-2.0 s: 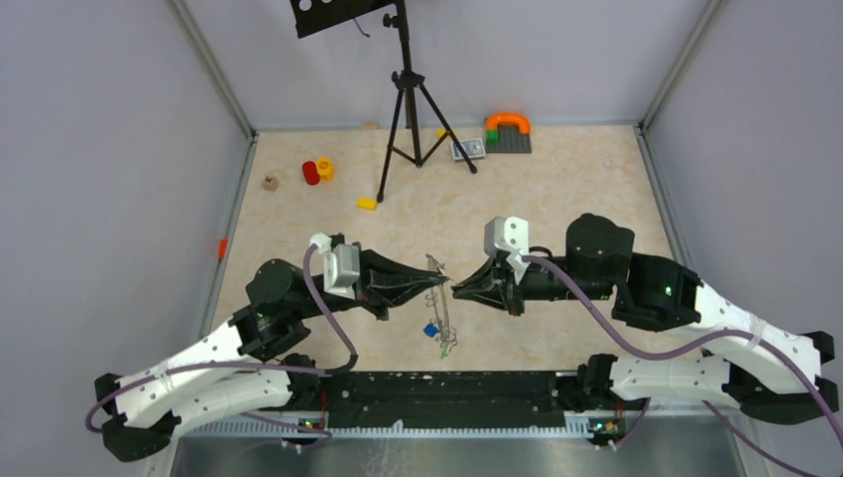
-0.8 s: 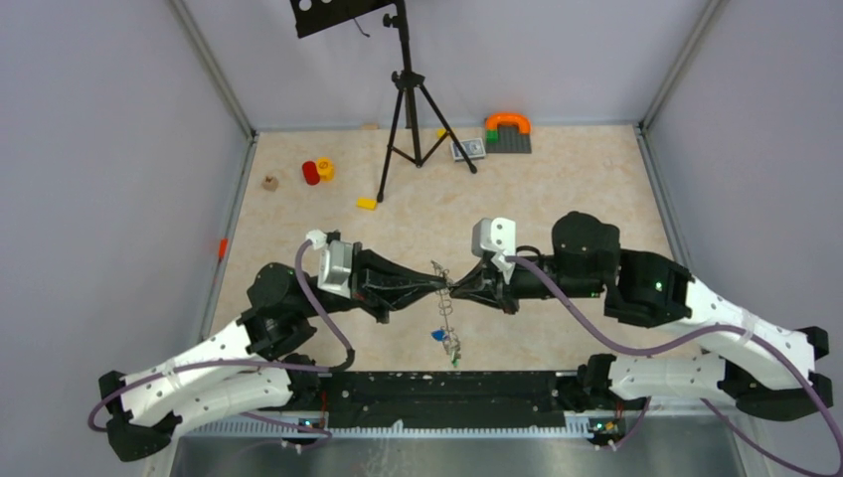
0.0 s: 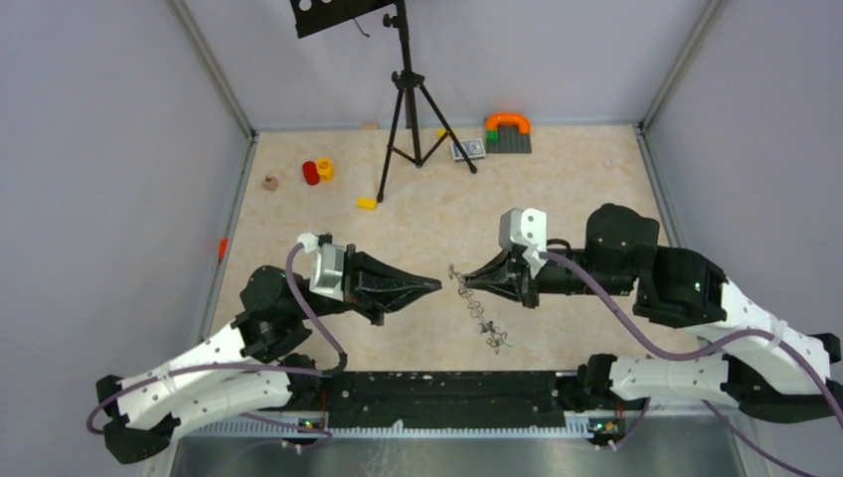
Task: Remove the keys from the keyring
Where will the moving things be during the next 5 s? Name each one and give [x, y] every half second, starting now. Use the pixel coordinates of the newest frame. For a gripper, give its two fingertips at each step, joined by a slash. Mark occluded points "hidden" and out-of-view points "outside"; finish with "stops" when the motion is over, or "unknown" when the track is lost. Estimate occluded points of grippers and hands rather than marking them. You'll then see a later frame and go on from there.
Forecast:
large metal keyring: [478, 308] [463, 314] [473, 316] [469, 314] [474, 329] [494, 352] [472, 336] [452, 306] [464, 299] [450, 292] [457, 298]
blue-headed key: [486, 327] [461, 345] [483, 339] [470, 338] [466, 357] [505, 380] [458, 348] [449, 326] [471, 339] [440, 319] [456, 330]
green-headed key: [498, 347] [502, 345] [522, 332] [518, 322] [504, 341] [484, 387] [460, 377] hidden [491, 338] [459, 338] [469, 343]
robot's left gripper: [443, 284]/[443, 284] [441, 281]/[441, 289] [435, 277]/[437, 297] [435, 270]/[437, 303] [435, 270]/[438, 305] [436, 270]/[439, 306] [437, 263]/[442, 300] [429, 253]/[436, 293] [452, 259]/[458, 299] [457, 268]/[461, 290] [459, 274]/[459, 278]
robot's right gripper: [466, 281]/[466, 281] [465, 287]/[465, 287] [472, 290]/[472, 290] [475, 292]/[475, 292] [488, 305]/[488, 305] [491, 317]/[491, 317] [480, 305]/[480, 305] [460, 280]/[460, 280] [458, 268]/[458, 268] stops

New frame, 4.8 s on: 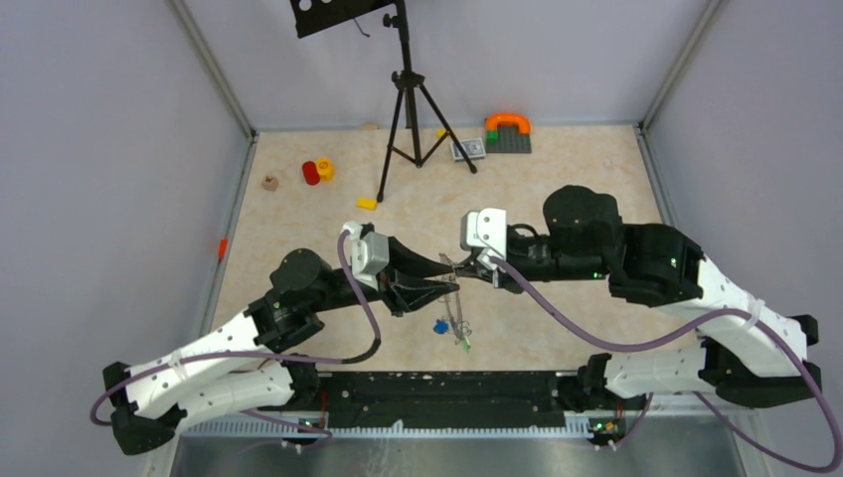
large metal keyring: [454, 296] [462, 300] [457, 298] [453, 296] [447, 293] [447, 291] [463, 283] [474, 288] [480, 277] [469, 282] [467, 285]
blue-headed key: [441, 325] [480, 337] [463, 327] [456, 322] [444, 317] [447, 317] hidden [469, 307] [481, 302] [446, 314] [444, 316]
green-headed key: [465, 343] [475, 344] [460, 344] [447, 343] [435, 340] [452, 338] hidden hidden [520, 295] [492, 319] [498, 307]
robot's left gripper: [458, 271]/[460, 284] [460, 276]/[460, 276] [459, 273]/[459, 273] [456, 268]/[456, 268] [453, 266]/[453, 266] [451, 266]/[451, 266] [438, 254]/[444, 272] [440, 251]/[447, 273] [459, 259]/[466, 281] [451, 256]/[458, 282] [454, 254]/[462, 279]
robot's right gripper: [456, 271]/[456, 271] [457, 270]/[457, 270] [467, 276]/[467, 276] [464, 284]/[464, 284] [459, 290]/[459, 290] [454, 279]/[454, 279] [470, 264]/[470, 264] [486, 261]/[486, 261] [482, 253]/[482, 253] [487, 252]/[487, 252] [481, 257]/[481, 257]

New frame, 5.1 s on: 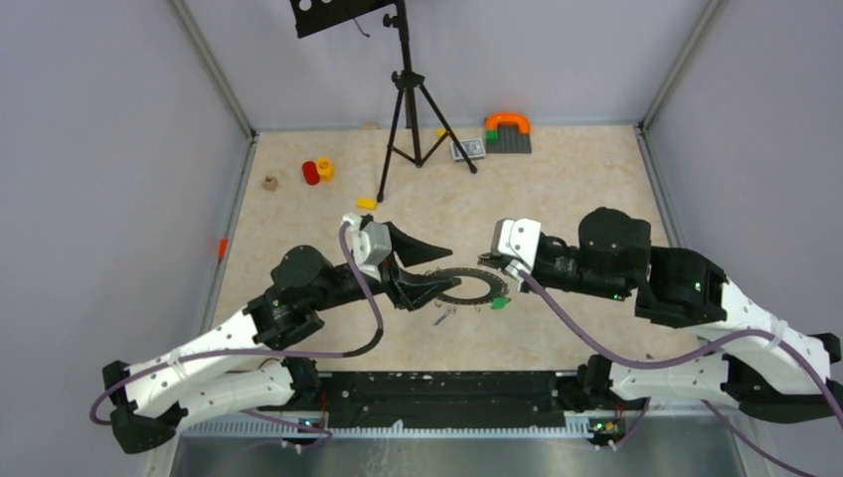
large metal keyring: [466, 286] [486, 308] [490, 311] [495, 326] [503, 328] stops
blue-headed key: [444, 316] [477, 343] [486, 325] [489, 355] [518, 355] [513, 358] [513, 355] [512, 352] [497, 342] [508, 355] [508, 348]
green-headed key: [499, 303] [523, 316] [526, 306] [529, 316] [537, 319] [542, 323] [540, 321] [538, 319] hidden [549, 331] [548, 325]
robot's left gripper: [454, 253]/[461, 279] [449, 254]/[456, 280] [448, 254]/[456, 280] [450, 256]/[457, 285] [482, 262]/[481, 300] [497, 280]/[489, 316] [505, 287]/[497, 316] [506, 294]/[502, 308] [505, 301]/[503, 307] stops
robot's right gripper: [482, 259]/[482, 259] [501, 275]/[501, 275] [503, 286]/[503, 286] [505, 291]/[505, 291] [501, 293]/[501, 293] [500, 294]/[500, 294] [500, 290]/[500, 290] stops

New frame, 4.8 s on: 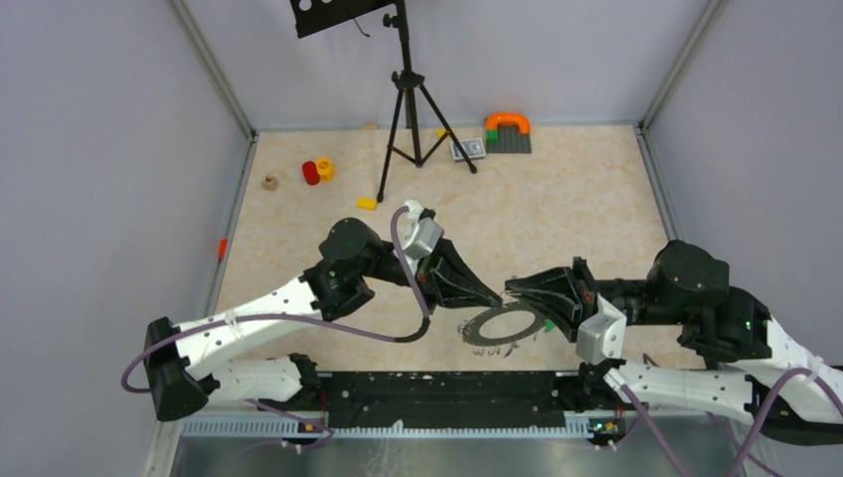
large metal keyring: [504, 324] [501, 318] [495, 305] [495, 298] [498, 295] [494, 298] [489, 301] [490, 302] [496, 300] [503, 296] [495, 288]
blue-headed key: [510, 350] [503, 342] [498, 322] [498, 314] [505, 311] [498, 318] [491, 326] [493, 329] [495, 327] [512, 313] [502, 307]
green-headed key: [548, 325] hidden hidden hidden [536, 306] [532, 303] [527, 299] [530, 298] [537, 303] [544, 310] [536, 300]
robot's left gripper: [503, 304]/[503, 304] [498, 296]/[498, 296] [493, 286]/[493, 286] [486, 274]/[488, 282] [476, 253]/[480, 291] [500, 258]/[500, 300] [512, 274]/[507, 303] [512, 284]/[507, 304] [514, 285]/[511, 295] [513, 286]/[513, 286] [508, 273]/[508, 273]
robot's right gripper: [503, 287]/[503, 287] [505, 279]/[505, 279] [505, 272]/[505, 272] [506, 269]/[506, 269] [504, 268]/[504, 268] [501, 264]/[501, 264] [498, 262]/[498, 262] [504, 260]/[504, 260] stops

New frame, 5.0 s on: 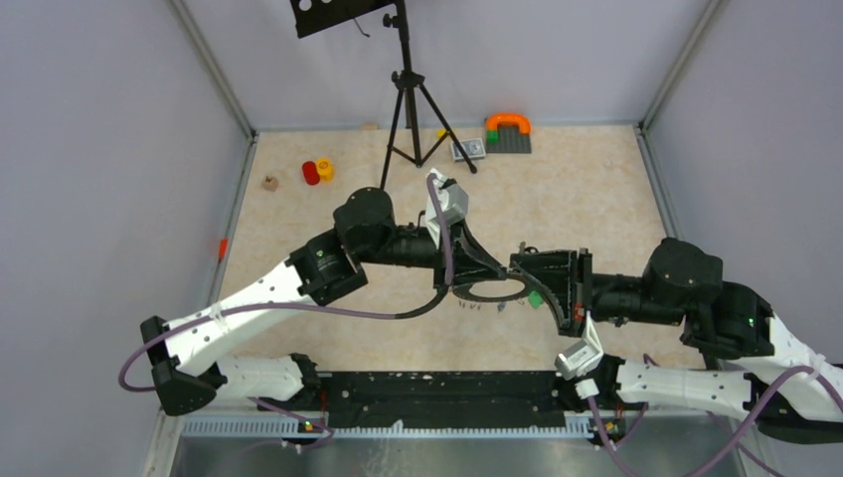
large metal keyring: [494, 287] [491, 282] [488, 280] [485, 280] [485, 268] [485, 260] [477, 249] [468, 234] [460, 218] [463, 229] [471, 250]
blue-headed key: [501, 307] [499, 302] [487, 307] [490, 310] [486, 300] [483, 289] [476, 276] [469, 257] [462, 235] [467, 247] [476, 270]
green-headed key: [535, 299] [531, 291] [529, 290] [525, 290] [517, 270] [519, 260] [513, 249] [503, 230] [492, 208] hidden hidden
robot's left gripper: [507, 272]/[507, 272] [505, 264]/[505, 264] [504, 261]/[504, 261] [502, 260]/[502, 260] [499, 253]/[499, 253] [497, 242]/[497, 242] [486, 233]/[486, 233] [468, 208]/[468, 208] [460, 193]/[460, 193] [471, 237]/[471, 237] [474, 258]/[474, 258]
robot's right gripper: [508, 261]/[508, 261] [509, 261]/[509, 261] [508, 261]/[508, 261] [505, 264]/[505, 264] [502, 268]/[501, 266] [506, 274]/[504, 269] [513, 273]/[514, 264] [491, 242]/[502, 223] [463, 226]/[478, 209] [489, 247]/[494, 233] [474, 266]/[477, 252]

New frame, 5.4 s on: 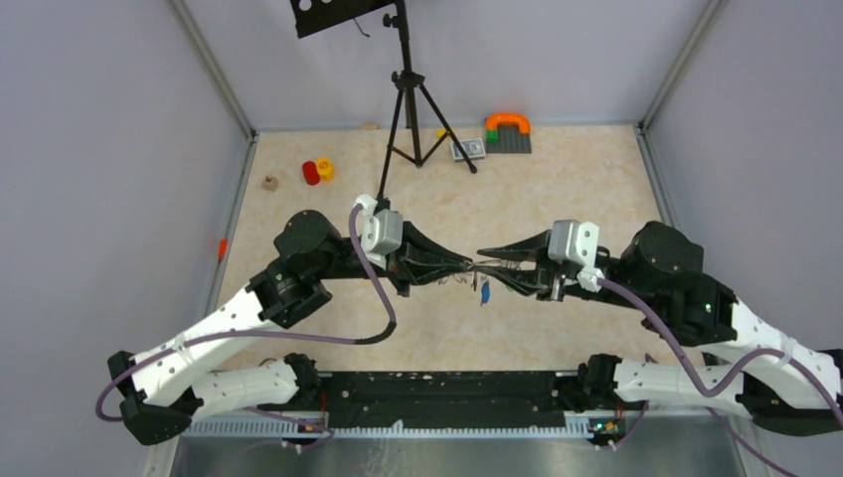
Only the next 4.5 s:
large metal keyring: [477, 269] [474, 268] [469, 286] [465, 290] [469, 276] [461, 256] [457, 239] [456, 232] [454, 234] [454, 239]
blue-headed key: [485, 291] [474, 282] [470, 316] [470, 302] [470, 293] [474, 285] [475, 276] [472, 267] stops
green-headed key: hidden hidden [514, 306] [509, 299] hidden hidden [495, 235] hidden hidden hidden
robot's left gripper: [474, 264]/[474, 264] [474, 265]/[474, 265] [473, 260]/[473, 269] [474, 269]/[474, 280] [473, 263]/[473, 263] [465, 238]/[465, 238] [456, 211]/[456, 211] stops
robot's right gripper: [473, 265]/[475, 255] [464, 267]/[465, 261] [465, 269]/[465, 269] [464, 279]/[464, 279] [468, 275]/[470, 262] [477, 248]/[486, 229] [465, 236]/[480, 215] [455, 226]/[468, 213] [461, 217]/[461, 217] [468, 226]/[468, 226]

